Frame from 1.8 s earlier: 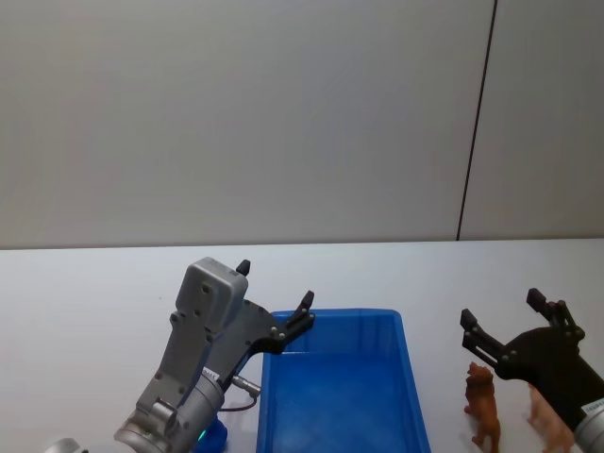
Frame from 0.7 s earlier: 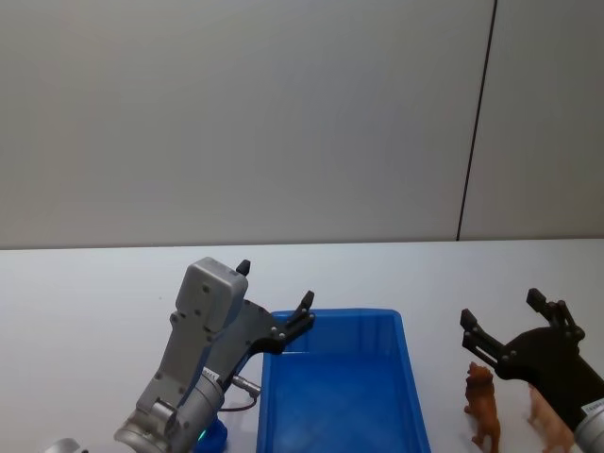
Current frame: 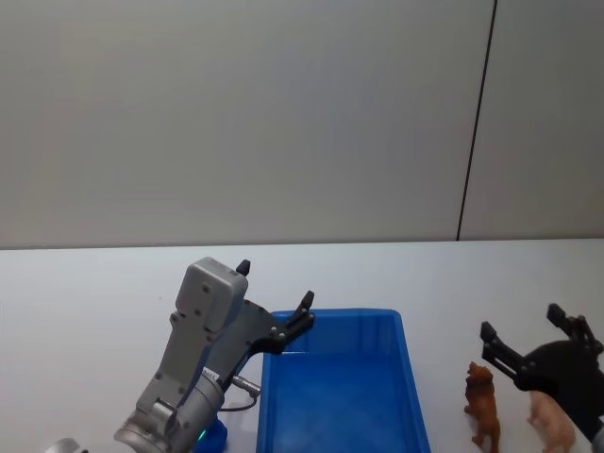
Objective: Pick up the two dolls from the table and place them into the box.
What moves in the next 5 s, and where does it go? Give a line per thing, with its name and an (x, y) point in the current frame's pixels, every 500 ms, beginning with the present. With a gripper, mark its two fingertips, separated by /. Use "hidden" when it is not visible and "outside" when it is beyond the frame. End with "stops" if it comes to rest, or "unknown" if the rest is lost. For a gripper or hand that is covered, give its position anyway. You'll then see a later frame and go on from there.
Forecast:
pink toy pig: (552, 417) (552, 417) (552, 417) (552, 417) (552, 413) (522, 382) (492, 352) (423, 347) (340, 425) (312, 446) (309, 446)
robot's right gripper: (486, 330)/(549, 312) (517, 371)/(581, 356) (533, 414)/(596, 401) (544, 434)/(591, 426) (550, 432)/(574, 428) (539, 407)/(562, 402) (500, 373)/(523, 365) (424, 369)/(445, 359) (370, 382)/(405, 361) (387, 384)/(440, 356) (442, 391)/(499, 370)

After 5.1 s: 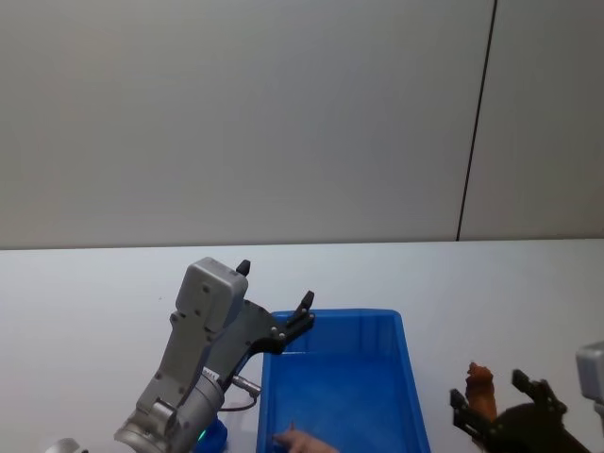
brown toy lion: (482, 406) (482, 406) (482, 406) (480, 401) (472, 374) (439, 378) (390, 406) (354, 427) stops
robot's left gripper: (246, 265)/(305, 295) (246, 265)/(305, 295) (246, 265)/(305, 295) (246, 265)/(305, 295) (246, 265)/(305, 295) (246, 265)/(305, 295) (246, 265)/(305, 295) (246, 265)/(305, 295) (246, 265)/(305, 295) (233, 271)/(294, 300) (191, 306)/(251, 332)
robot's right gripper: (451, 395)/(510, 375) (466, 417)/(525, 400) (457, 426)/(507, 412) (469, 424)/(494, 418) (475, 399)/(493, 395) (436, 362)/(453, 356) (373, 345)/(396, 333) (362, 347)/(410, 324) (409, 349)/(468, 329) (428, 350)/(489, 332) (434, 350)/(495, 332)

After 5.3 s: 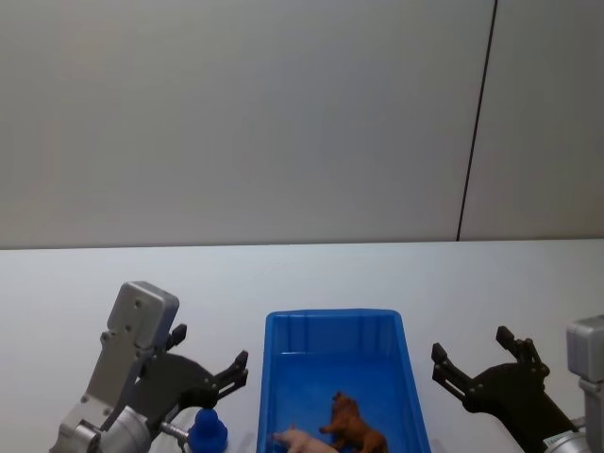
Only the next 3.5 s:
round blue toy: (208, 433) (208, 433) (208, 433) (204, 431) (207, 404) (232, 360) (277, 358) (298, 399)
robot's left gripper: (181, 331)/(239, 357) (180, 368)/(235, 394) (184, 391)/(231, 414) (193, 405)/(217, 417) (199, 393)/(212, 399) (226, 336)/(235, 341) (289, 299)/(303, 309) (324, 281)/(361, 311)

